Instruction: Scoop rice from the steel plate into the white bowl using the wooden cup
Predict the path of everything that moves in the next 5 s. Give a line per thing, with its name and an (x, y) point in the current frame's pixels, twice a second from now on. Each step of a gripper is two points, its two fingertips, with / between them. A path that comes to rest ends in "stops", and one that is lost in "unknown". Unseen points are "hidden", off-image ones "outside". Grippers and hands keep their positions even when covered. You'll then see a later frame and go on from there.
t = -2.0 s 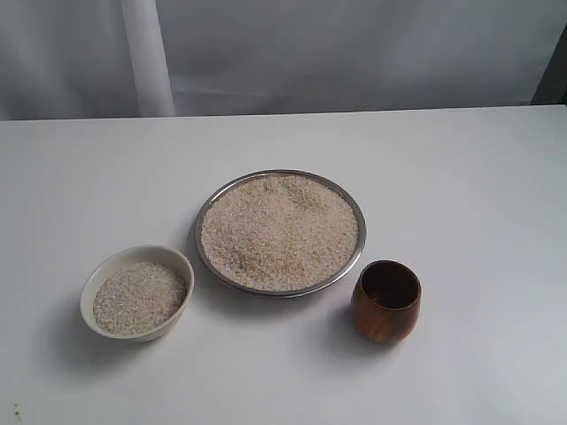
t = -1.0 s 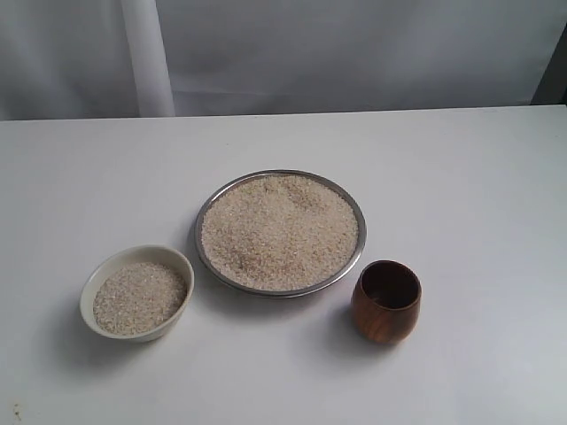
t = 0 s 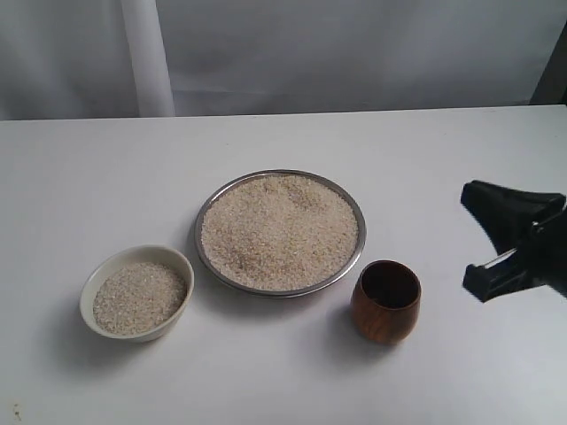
robot's right gripper: (467, 190)/(467, 190) (435, 279)/(435, 279) (444, 317)/(445, 316) (413, 335)/(469, 284) (408, 331)/(464, 281) (399, 331)/(454, 278) (396, 330)/(455, 273) (372, 308)/(429, 249) (359, 312)/(414, 263) (345, 313)/(396, 268) (341, 307)/(391, 264)

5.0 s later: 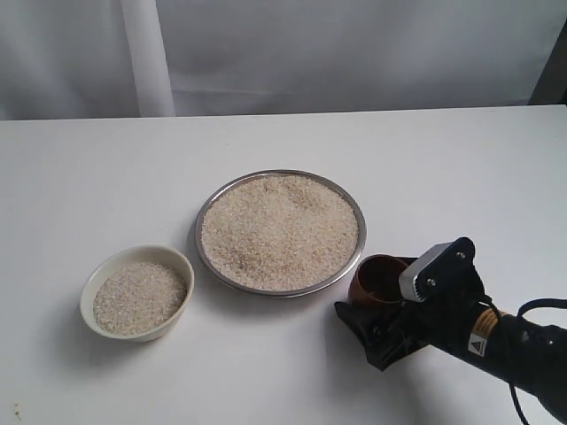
wooden cup: (381, 294) (381, 294) (382, 294) (427, 257) (413, 163) hidden hidden hidden hidden hidden hidden
robot's right gripper: (341, 307)/(391, 264) (341, 307)/(389, 267) (342, 307)/(382, 272) (392, 277)/(439, 236) (400, 195)/(439, 130) (371, 140)/(366, 75) (348, 155)/(321, 108) (348, 180)/(318, 140) (346, 192)/(316, 152) (336, 201)/(303, 163) (329, 211)/(293, 175)

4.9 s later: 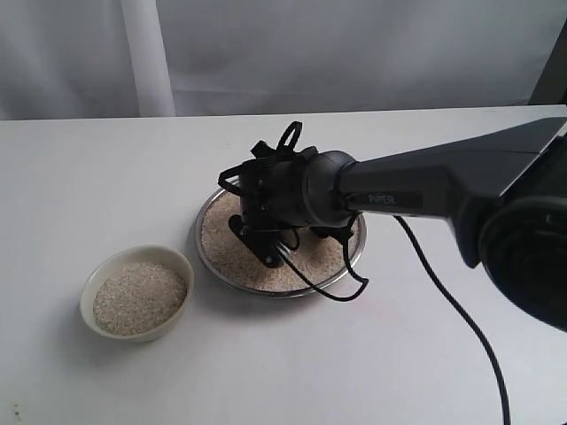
wooden cup: hidden hidden hidden hidden (297, 226) (296, 229) (294, 233) (289, 230) (281, 221) (274, 210) (249, 202)
robot's right gripper: (330, 208)/(294, 172) (328, 219)/(290, 184) (326, 229)/(291, 192) (319, 242)/(288, 199) (304, 257)/(284, 209) (294, 263)/(284, 213) (289, 264)/(287, 214) (275, 264)/(282, 216) (271, 257)/(281, 212) (253, 232)/(267, 189) (265, 235)/(275, 190)

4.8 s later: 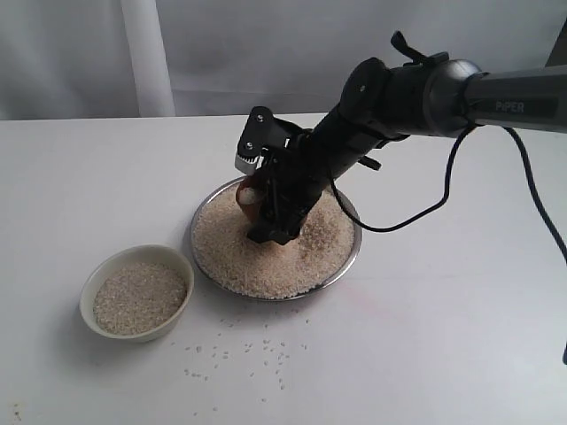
wooden cup: (269, 203) (220, 201) (170, 199) hidden (169, 209) (163, 202) (155, 186) (152, 177) (157, 183) (194, 210) (237, 161)
robot's right gripper: (255, 235)/(268, 192) (259, 219)/(263, 168) (178, 229)/(163, 165) (182, 248)/(147, 196) (182, 232)/(133, 191) (181, 216)/(126, 179) (176, 196)/(115, 164) (172, 191)/(108, 161) (177, 184)/(114, 153) (191, 250)/(175, 188) (292, 150)/(284, 89)

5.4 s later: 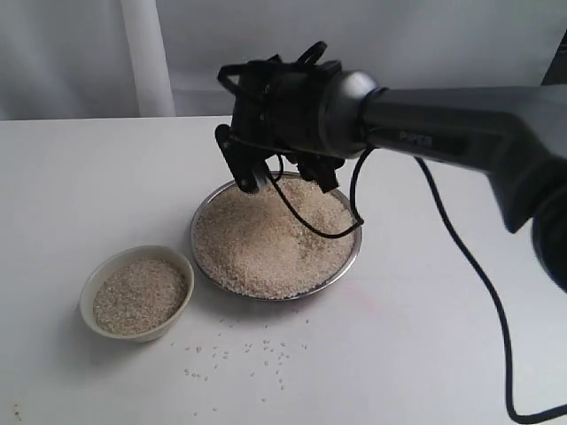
wooden cup: hidden hidden hidden hidden hidden hidden (276, 219) (272, 224) (274, 228) (267, 228) (253, 220)
robot's right gripper: (324, 155)/(300, 107) (325, 184)/(295, 145) (323, 193)/(292, 155) (307, 212)/(276, 175) (296, 226)/(267, 186) (292, 236)/(264, 194) (279, 249)/(258, 203) (276, 256)/(264, 208) (270, 261)/(268, 212) (256, 264)/(264, 218) (242, 257)/(254, 212)

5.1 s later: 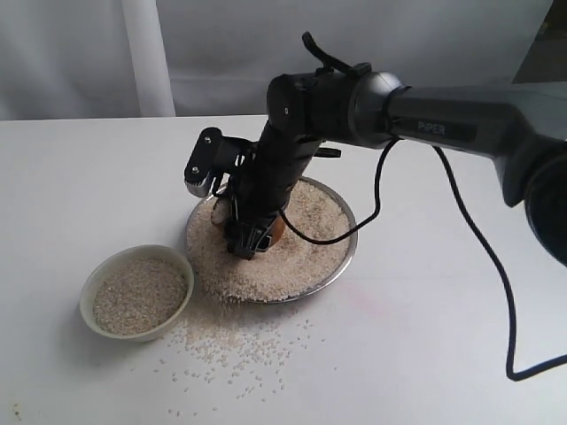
wooden cup: (250, 219) (246, 212) (226, 207) (161, 211) hidden hidden (160, 202) (155, 195) (150, 187) (147, 181) (148, 177)
robot's right gripper: (237, 250)/(250, 205) (241, 229)/(256, 185) (206, 248)/(215, 196) (176, 251)/(152, 193) (181, 244)/(141, 198) (185, 228)/(140, 185) (178, 220)/(128, 180) (177, 210)/(123, 174) (177, 206)/(117, 177) (176, 190)/(112, 164) (177, 199)/(118, 166)

